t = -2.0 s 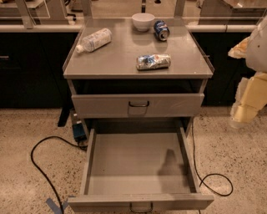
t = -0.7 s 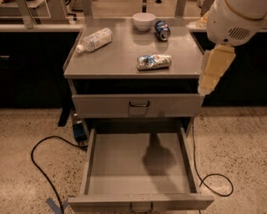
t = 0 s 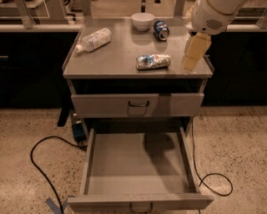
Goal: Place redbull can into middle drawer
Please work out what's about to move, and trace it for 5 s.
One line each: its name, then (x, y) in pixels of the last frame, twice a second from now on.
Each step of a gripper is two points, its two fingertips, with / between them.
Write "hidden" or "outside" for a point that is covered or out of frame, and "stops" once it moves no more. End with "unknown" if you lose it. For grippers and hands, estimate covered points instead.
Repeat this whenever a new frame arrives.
robot gripper with yellow fingers: (186, 71)/(186, 15) (174, 71)/(177, 22) (166, 70)/(169, 25) (160, 69)/(161, 26) (157, 69)/(158, 28) (155, 72)/(157, 31) (154, 74)/(156, 34) (152, 76)/(155, 38) (151, 77)/(154, 42) (149, 75)/(152, 46) (148, 71)/(151, 53)

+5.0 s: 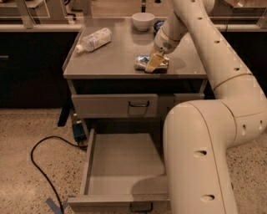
silver and blue Red Bull can: (151, 63) (152, 61) (152, 66) (152, 85) (153, 103) (153, 112) (154, 125) (155, 134) (157, 135) (157, 138) (156, 146)
robot gripper with yellow fingers: (148, 71)/(151, 53) (148, 69)/(152, 51) (148, 74)/(152, 56) (148, 94)/(151, 75) (149, 111)/(151, 93) (148, 120)/(151, 102) (149, 133)/(152, 116) (150, 143)/(154, 126) (152, 143)/(155, 127) (152, 145)/(156, 129) (152, 153)/(156, 138)

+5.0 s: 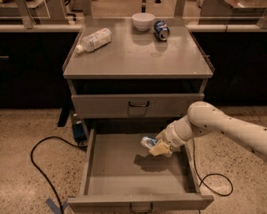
silver and blue Red Bull can: (156, 146) (153, 150) (150, 153) (144, 157) (140, 159) (136, 162) (135, 165) (135, 166) (136, 167) stops
robot gripper with yellow fingers: (152, 153)/(156, 138) (148, 156)/(152, 141) (145, 160)/(149, 145) (140, 163)/(145, 150) (134, 165)/(141, 152) (131, 168)/(139, 155) (129, 170)/(137, 158) (130, 171)/(138, 159) (131, 172)/(139, 160) stops

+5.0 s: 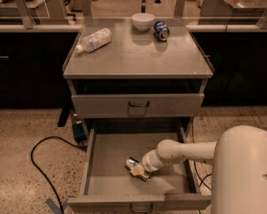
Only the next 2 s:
robot gripper with yellow fingers: (132, 173)/(141, 161) (132, 173)/(141, 161) (131, 174)/(141, 161) (130, 176)/(142, 160) (128, 181)/(143, 157)

